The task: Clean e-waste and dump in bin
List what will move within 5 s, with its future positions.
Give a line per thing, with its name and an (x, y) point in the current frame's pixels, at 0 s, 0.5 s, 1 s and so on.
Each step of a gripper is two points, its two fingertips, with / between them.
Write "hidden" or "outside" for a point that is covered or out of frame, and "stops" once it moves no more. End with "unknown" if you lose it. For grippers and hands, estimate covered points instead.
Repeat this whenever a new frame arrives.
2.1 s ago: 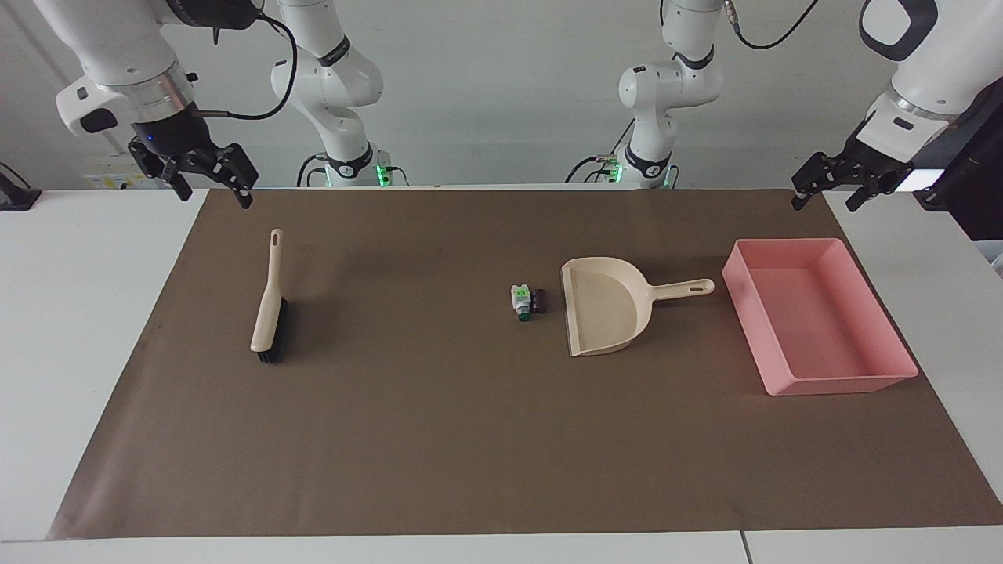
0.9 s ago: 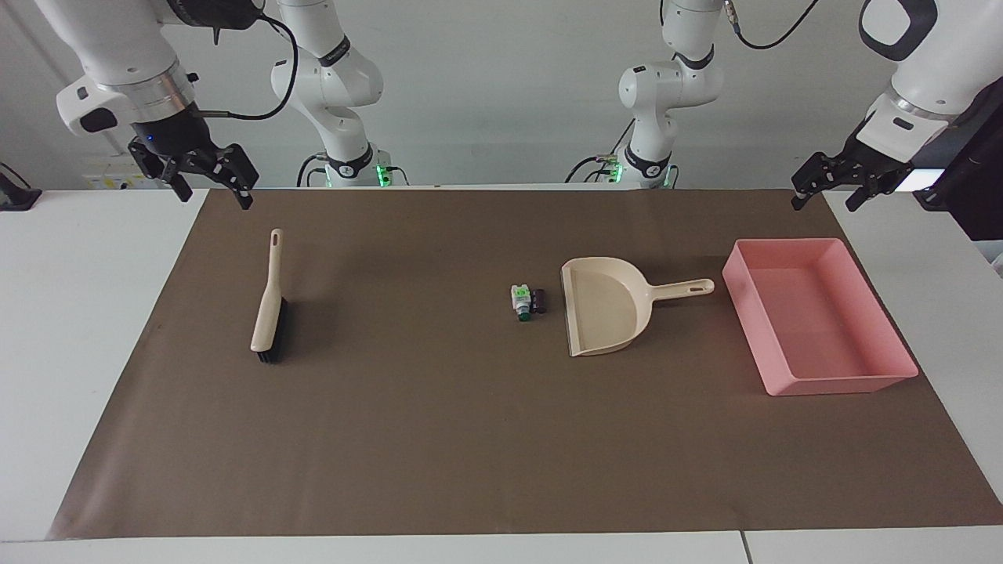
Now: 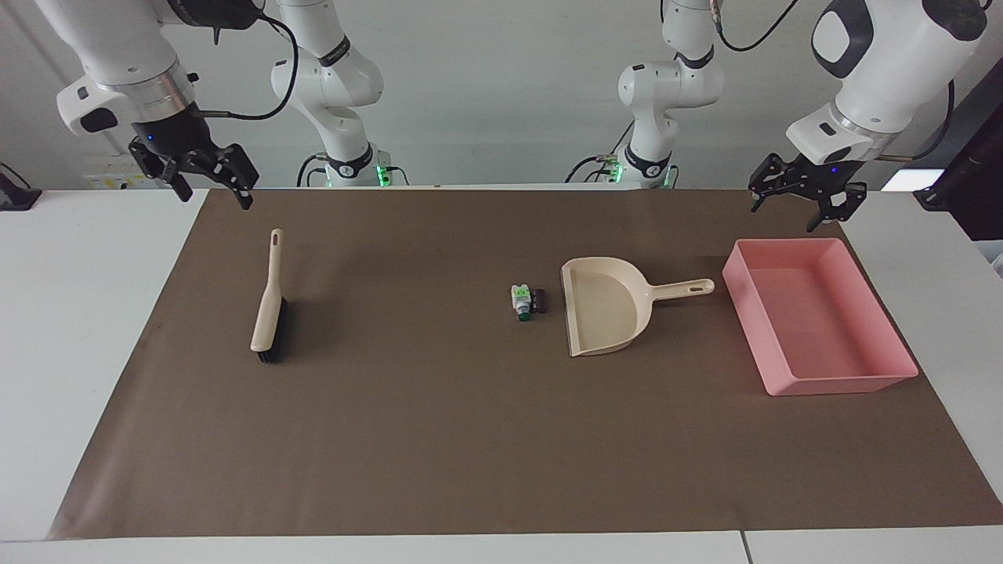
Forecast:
beige hand brush: (271, 302) (271, 302) (271, 302) (271, 302) (271, 302) (271, 302) (271, 302) (263, 302) (315, 296) (415, 283) (467, 282)
beige dustpan: (617, 304) (617, 304) (617, 304) (617, 304) (617, 304) (616, 307) (617, 312) (610, 301) (603, 294) stops
robot's left gripper: (757, 209)/(809, 226) (721, 208)/(757, 241) (685, 245)/(707, 279) (667, 270)/(684, 304) (659, 279)/(675, 312) (661, 291)/(667, 304) (665, 290)/(671, 302) (657, 280)/(662, 292) (648, 274)/(652, 287) stops
robot's right gripper: (189, 198)/(245, 205) (190, 199)/(247, 206) (207, 221)/(259, 228) (244, 245)/(288, 251) (246, 255)/(287, 259) (253, 257)/(292, 262) (265, 261)/(290, 263) (275, 260)/(287, 261) (312, 245)/(324, 246) (409, 237)/(421, 237) (452, 242)/(463, 241)

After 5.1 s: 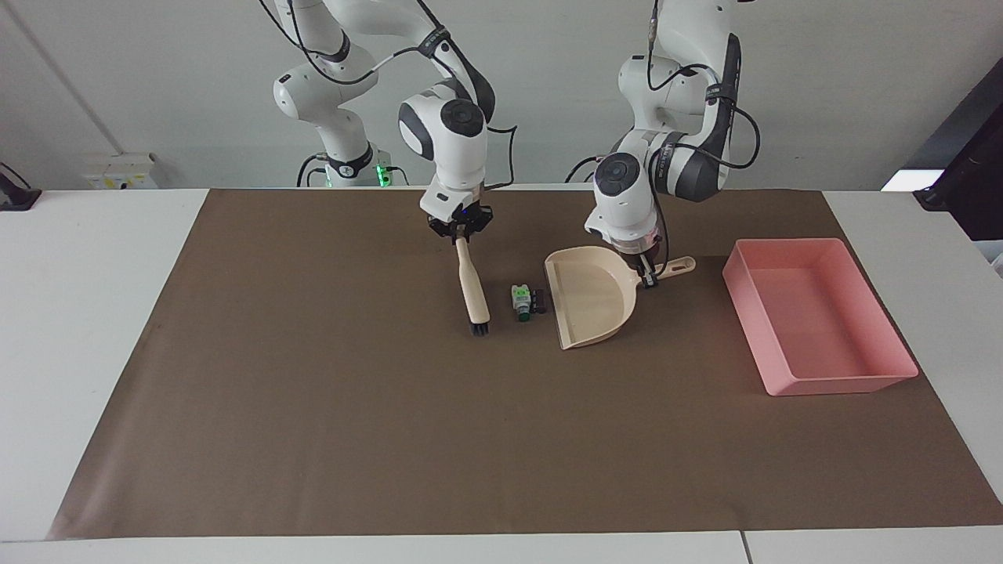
beige hand brush: (472, 282) (503, 288) (557, 282) (550, 274) (464, 259) (298, 282) (249, 304) stops
beige dustpan: (600, 293) (599, 293) (599, 293) (598, 294) (604, 297) (632, 290) (704, 284) (788, 286) (868, 292) (865, 298) (858, 295)
green and grey push-button switch: (522, 301) (523, 299) (584, 293) (590, 294) (594, 296) (623, 288) (694, 283) (776, 284) (854, 289) (847, 295) (793, 304)
small black electronic component: (539, 299) (539, 299) (607, 307) (615, 310) (620, 313) (651, 308) (725, 302) (812, 302) (895, 307) (865, 314) hidden
robot's left gripper: (645, 273)/(650, 286) (644, 274)/(648, 286) (643, 275)/(647, 287) (642, 279)/(645, 291) (646, 284)/(649, 296) (676, 278)/(680, 291) (754, 271)/(760, 284) (859, 263)/(870, 276) (928, 268)/(940, 282) (933, 279)/(941, 294) (916, 272)/(922, 287)
robot's right gripper: (454, 243)/(465, 241) (484, 248)/(495, 247) (538, 240)/(549, 237) (544, 231)/(555, 228) (457, 205)/(470, 203) (302, 222)/(316, 223) (251, 258)/(263, 258) (260, 264)/(271, 264) (258, 266)/(272, 266) (239, 265)/(279, 265) (218, 251)/(271, 251)

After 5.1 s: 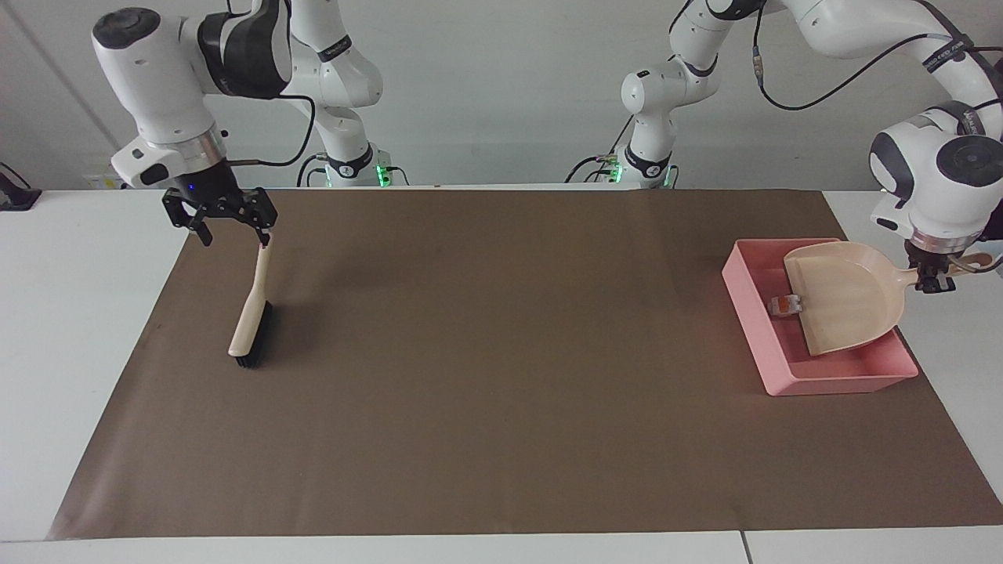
beige dustpan: (857, 295) (867, 286) (819, 278) (750, 274) (670, 287) (634, 298) (622, 302) stops
robot's left gripper: (918, 271)/(924, 286) (930, 256)/(938, 271) (919, 228)/(927, 244) (810, 249)/(815, 264) (718, 272)/(721, 286) (671, 290)/(673, 303) (665, 290)/(666, 303) (666, 274)/(675, 304) (728, 242)/(770, 263) (746, 253)/(795, 256) (782, 234)/(834, 231)
robot's right gripper: (211, 244)/(265, 244) (187, 189)/(243, 197) (186, 188)/(243, 196) (189, 187)/(246, 194) (199, 189)/(256, 195) stops

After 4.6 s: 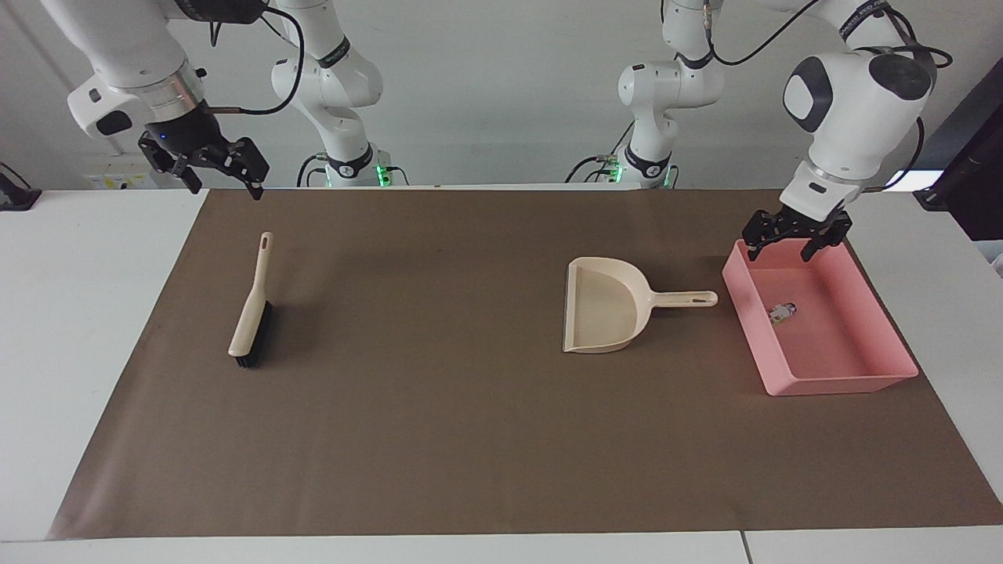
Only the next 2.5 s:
robot's left gripper: (754, 256)/(803, 257) (785, 229)/(837, 226) (787, 222)/(838, 218) stops

